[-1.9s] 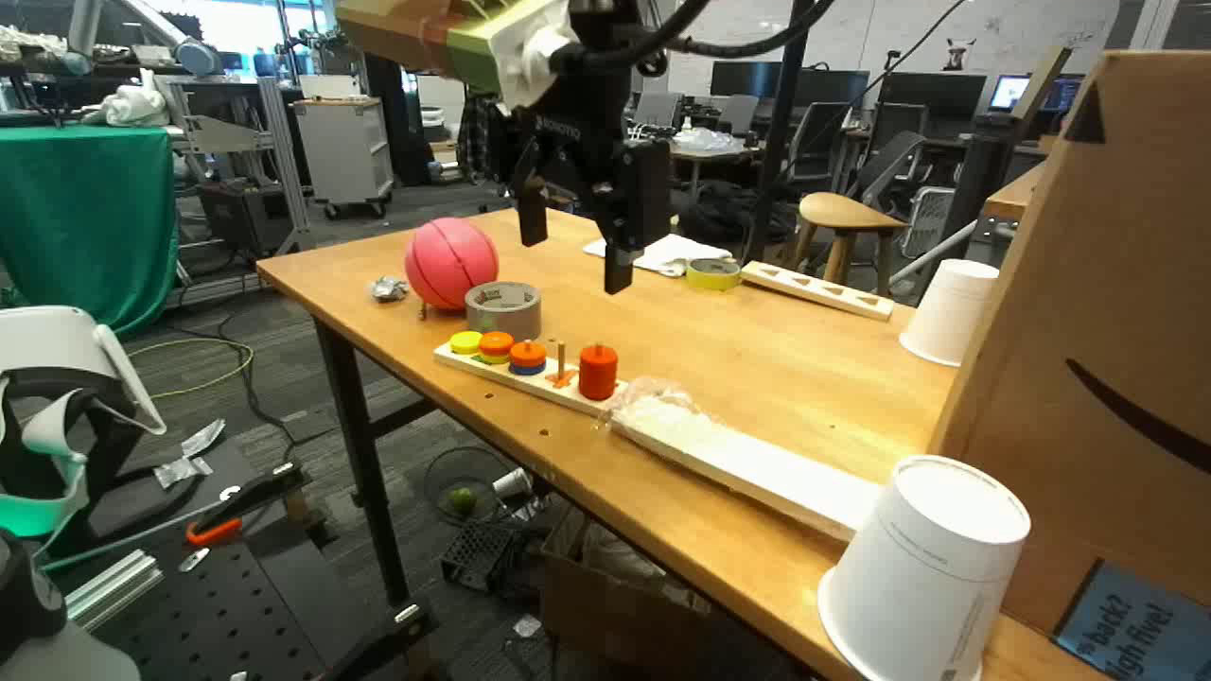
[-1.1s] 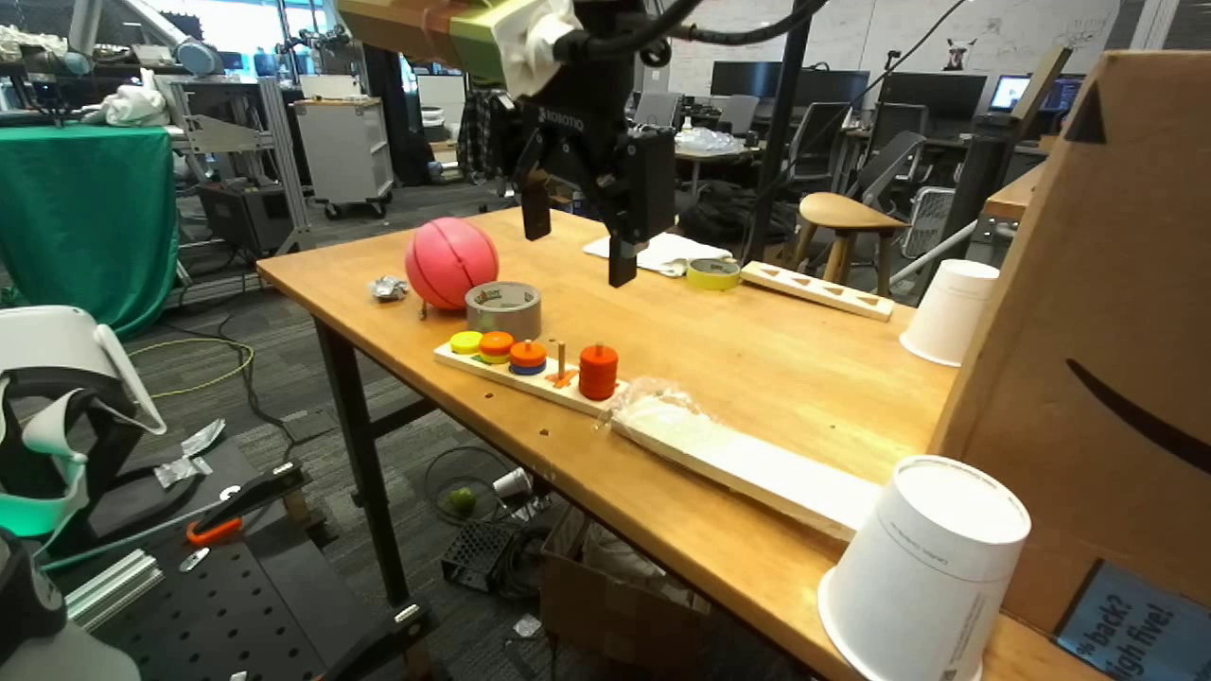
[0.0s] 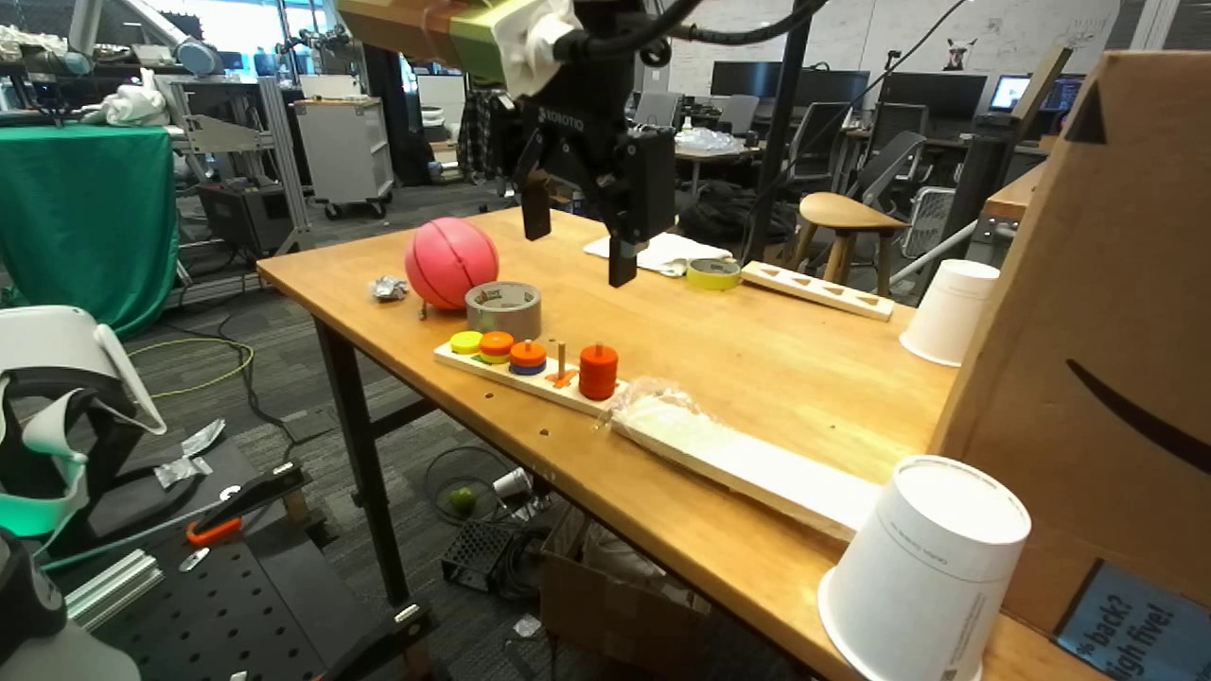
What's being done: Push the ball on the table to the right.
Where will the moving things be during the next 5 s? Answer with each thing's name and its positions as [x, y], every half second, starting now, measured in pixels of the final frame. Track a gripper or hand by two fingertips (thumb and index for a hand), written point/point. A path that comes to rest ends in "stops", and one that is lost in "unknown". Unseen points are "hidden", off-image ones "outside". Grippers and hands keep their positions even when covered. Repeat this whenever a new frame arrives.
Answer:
human hand with controller on the right: outside outside outside outside outside outside [9, 159]/[36, 172] [65, 171]/[101, 180] [113, 190]/[152, 198] [148, 220]/[182, 229] [167, 238]/[198, 247]
human hand on the left: outside outside outside outside [55, 297]/[76, 301] [76, 299]/[95, 303] [79, 299]/[100, 303] [79, 288]/[101, 294] [82, 279]/[105, 286] [89, 272]/[112, 277] [95, 268]/[118, 271]
gripper: [621, 283]/[541, 243] [621, 283]/[541, 243] [621, 283]/[541, 243] [621, 283]/[541, 243] [621, 283]/[541, 243] [617, 288]/[538, 246] [563, 264]/[486, 237] [442, 201]/[370, 181] [330, 173]/[252, 150] [317, 176]/[236, 165] [350, 213]/[276, 202]

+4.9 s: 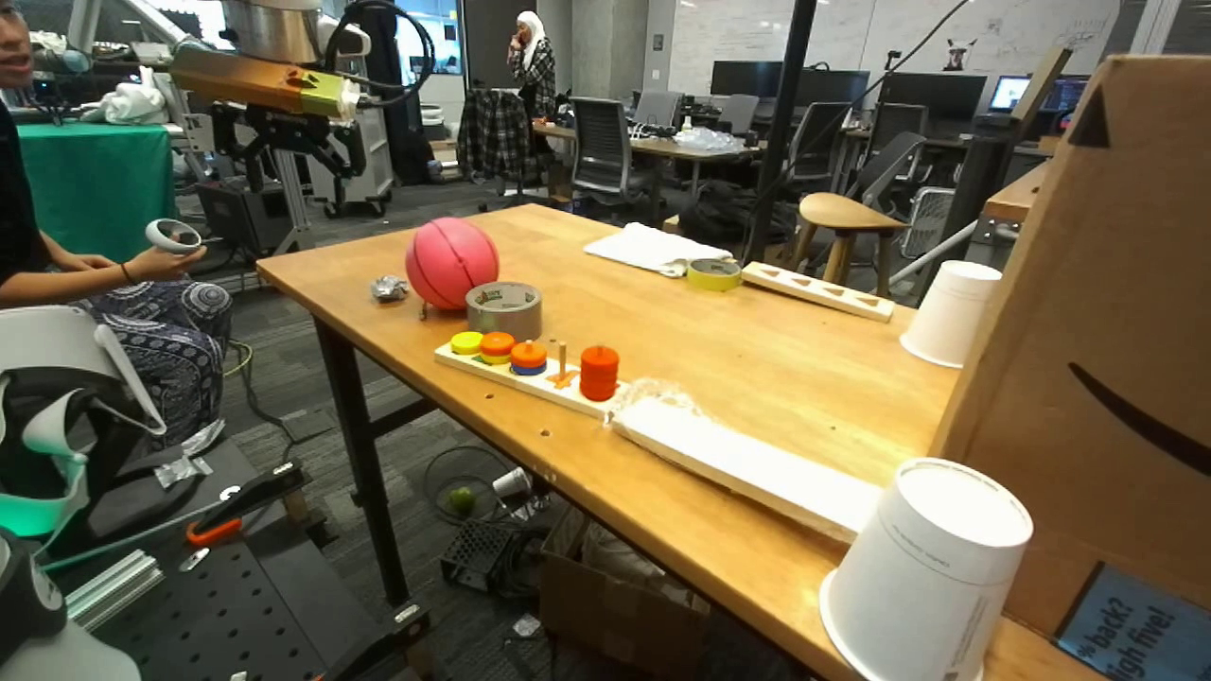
pink basketball: [452, 263] [487, 260] [523, 258] [543, 256] [506, 259] [472, 263] [462, 270] [481, 267] [519, 258] [540, 253] [558, 248]
gray duct tape roll: [503, 312] [515, 315] [528, 319] [537, 322] stops
human hand with controller on the right: [174, 242]/[204, 252] [148, 228]/[179, 235] [121, 214]/[154, 218] [105, 207]/[139, 210] [131, 227]/[165, 236] [151, 243]/[185, 256] [156, 248]/[190, 261] [171, 266]/[206, 277] [194, 262]/[231, 265] [142, 236]/[179, 242] [78, 208]/[115, 217]
gripper: [339, 201]/[263, 192] [402, 243]/[334, 229] [528, 167]/[459, 177] [544, 124]/[476, 148] [458, 177]/[391, 194] [415, 232]/[346, 237] [423, 249]/[352, 251] [441, 245]/[371, 245] [512, 223]/[447, 225] [667, 201]/[604, 220] [653, 220]/[590, 241]

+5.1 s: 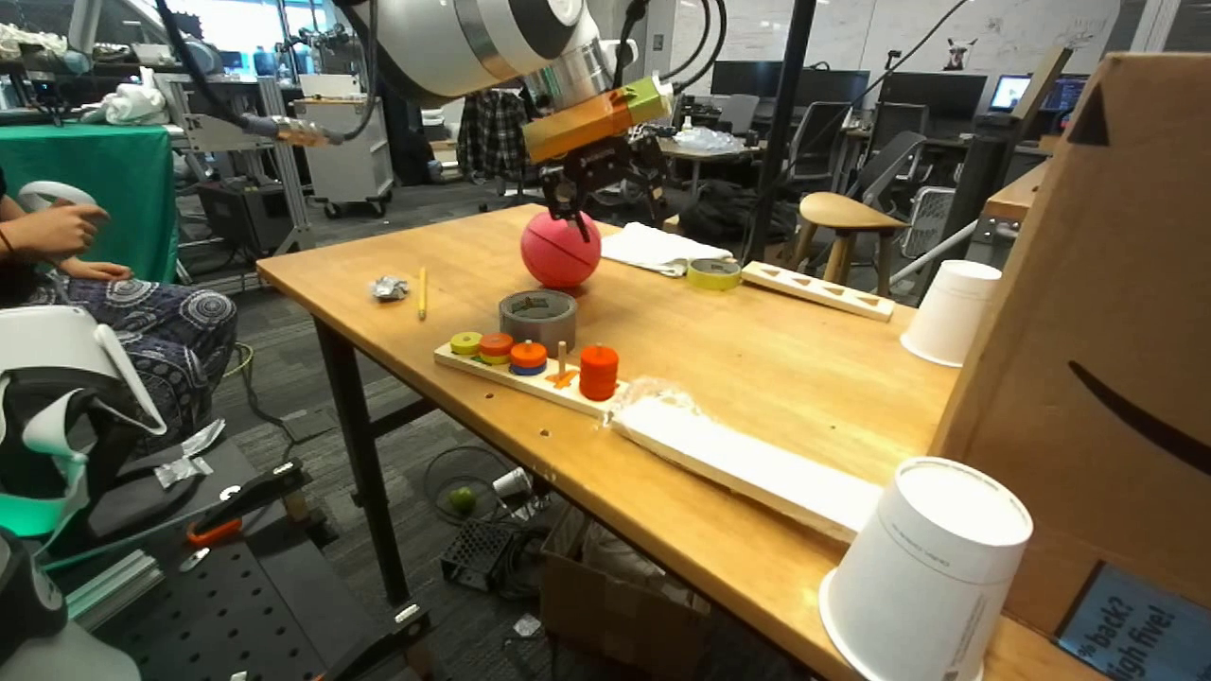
pink basketball: [560, 248] [519, 240] [478, 232] [488, 231] [533, 234] [535, 241] [500, 245] [482, 243] [517, 248] [581, 254] [638, 250]
human hand with controller on the right: [70, 204]/[106, 214] [87, 189]/[120, 194] [103, 174]/[134, 174] [141, 177]/[169, 175] [194, 193]/[218, 189] [242, 222]/[265, 220] [242, 259]/[264, 265] [218, 261]/[244, 268] [179, 279]/[206, 290] [130, 263]/[156, 281] [100, 215]/[131, 231]
gripper: [652, 216]/[589, 240] [623, 174]/[559, 216] [477, 150]/[413, 187] [376, 127]/[313, 164] [351, 122]/[290, 156] [367, 118]/[313, 148] [425, 149]/[378, 174] [480, 207]/[432, 226] [526, 201]/[486, 227] [660, 194]/[636, 235] [702, 137]/[685, 196]

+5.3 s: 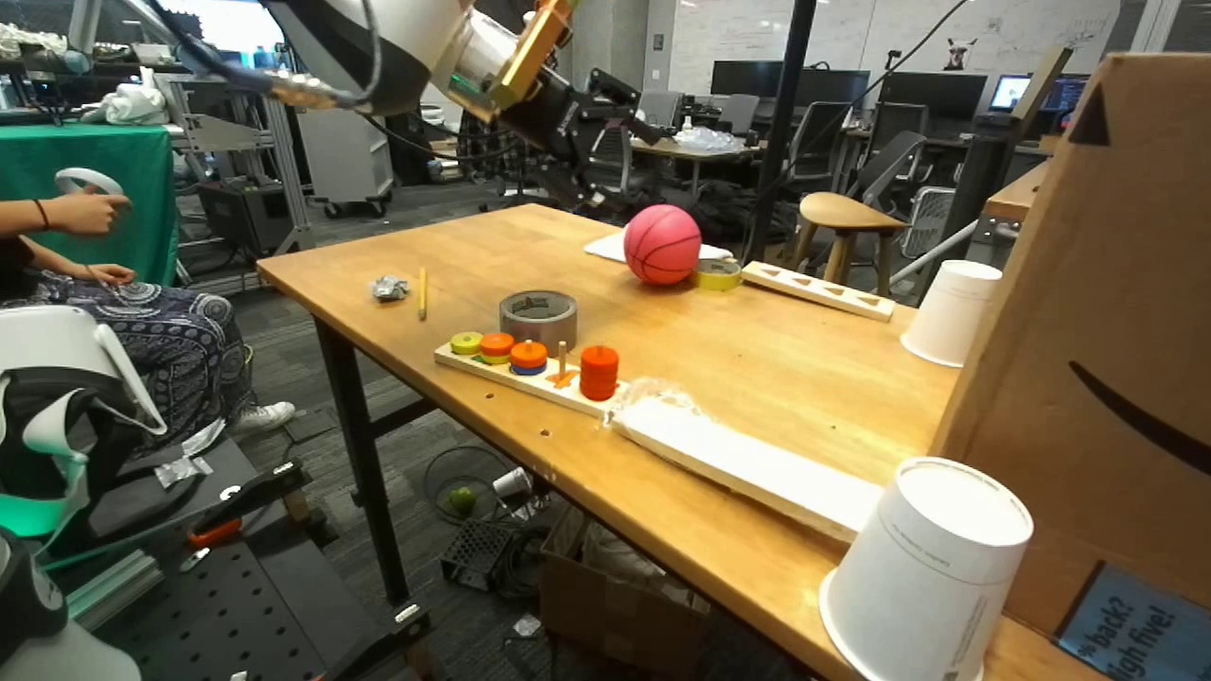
pink basketball: [662, 244] [614, 237] [595, 231] [602, 230] [616, 233] [614, 232] [610, 231] [610, 231] [613, 233] [617, 234] [649, 242]
human hand with controller on the right: [95, 189]/[129, 200] [121, 189]/[155, 197] [175, 204]/[207, 209] [230, 223]/[259, 227] [247, 238]/[275, 243] [256, 249]/[281, 256] outside outside outside outside [168, 225]/[202, 248]
human hand on the left: [110, 280]/[132, 280] [107, 280]/[130, 279] outside [157, 297]/[182, 297] outside outside outside outside outside outside [119, 342]/[136, 346]
gripper: [653, 142]/[624, 203] [543, 157]/[493, 211] [479, 155]/[422, 196] [451, 147]/[396, 179] [469, 151]/[419, 176] [522, 160]/[475, 184] [548, 155]/[504, 178] [566, 153]/[524, 174] [581, 170]/[541, 187] [613, 184]/[573, 198] [702, 203]/[654, 214]

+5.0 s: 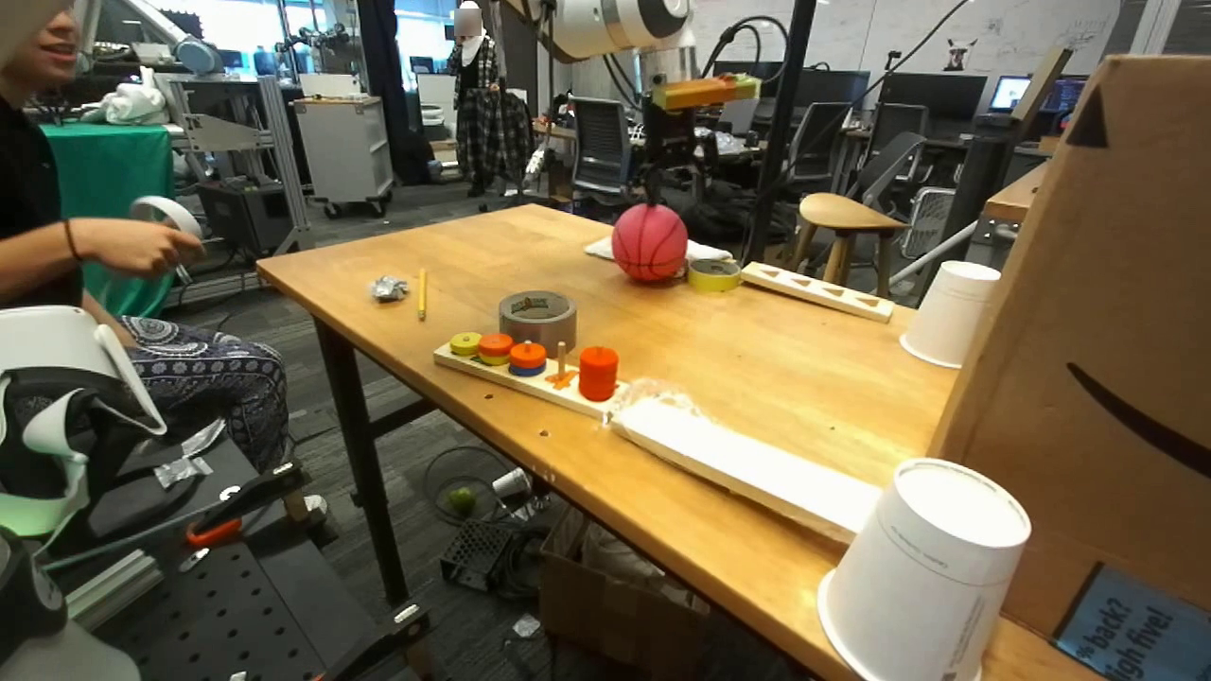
pink basketball: [649, 242] [635, 249] [615, 248] [587, 235] [558, 221] [565, 221] [580, 232] [604, 236] [612, 235] [595, 233] [594, 233]
human hand with controller on the right: [168, 225]/[202, 248] [134, 207]/[175, 224] [126, 201]/[169, 212] [157, 211]/[195, 218] [188, 221]/[220, 224] [191, 221]/[221, 224] [198, 229]/[228, 233] [227, 249]/[254, 254] [257, 278]/[283, 287] [267, 299]/[295, 307] [251, 307]/[284, 312]
human hand on the left: [119, 342]/[136, 346] [116, 341]/[133, 345] [114, 340]/[131, 344] outside outside outside outside [104, 327]/[121, 329] outside [117, 320]/[136, 318] [118, 320]/[140, 319]
gripper: [702, 203]/[654, 214] [884, 105]/[821, 143] [843, 92]/[773, 129] [684, 128]/[624, 151] [563, 152]/[512, 169] [495, 157]/[450, 173] [485, 163]/[442, 180] [479, 166]/[434, 181] [511, 162]/[469, 178] [556, 188]/[516, 203] [572, 210]/[530, 220]

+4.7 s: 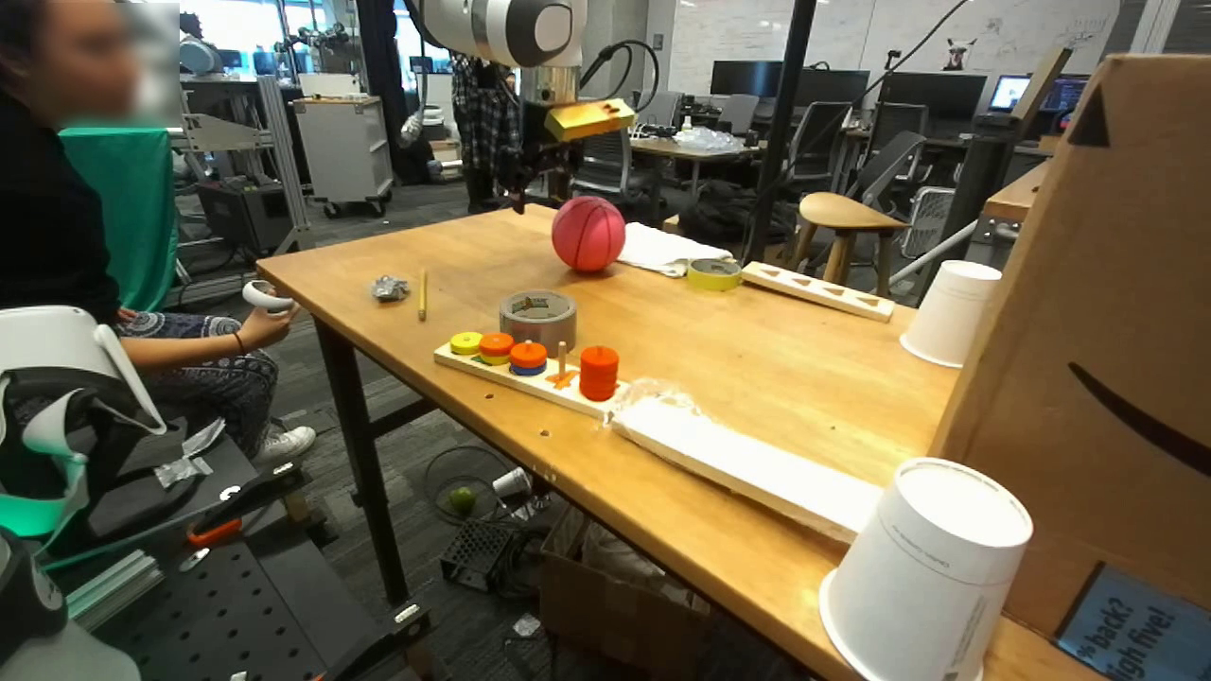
pink basketball: [588, 233] [597, 233] [652, 244] [665, 276] [653, 311] [677, 301] [691, 279] [684, 280] [671, 289] [652, 303] [638, 308]
human hand with controller on the right: [267, 303]/[297, 308] [244, 310]/[278, 314] [155, 303]/[192, 320] [122, 259]/[161, 278] [119, 236]/[160, 253] [117, 257]/[163, 272] [134, 203]/[171, 215] [143, 227]/[180, 235] [147, 265]/[183, 272] [138, 291]/[175, 302] [129, 297]/[168, 310]
gripper: [561, 199]/[521, 212] [582, 209]/[540, 219] [673, 216]/[632, 235] [841, 226]/[791, 260] [857, 176]/[799, 218] [808, 165]/[750, 205] [712, 203]/[657, 230] [620, 162]/[567, 186] [589, 190]/[540, 213] [598, 248]/[549, 264] [634, 276]/[584, 289]

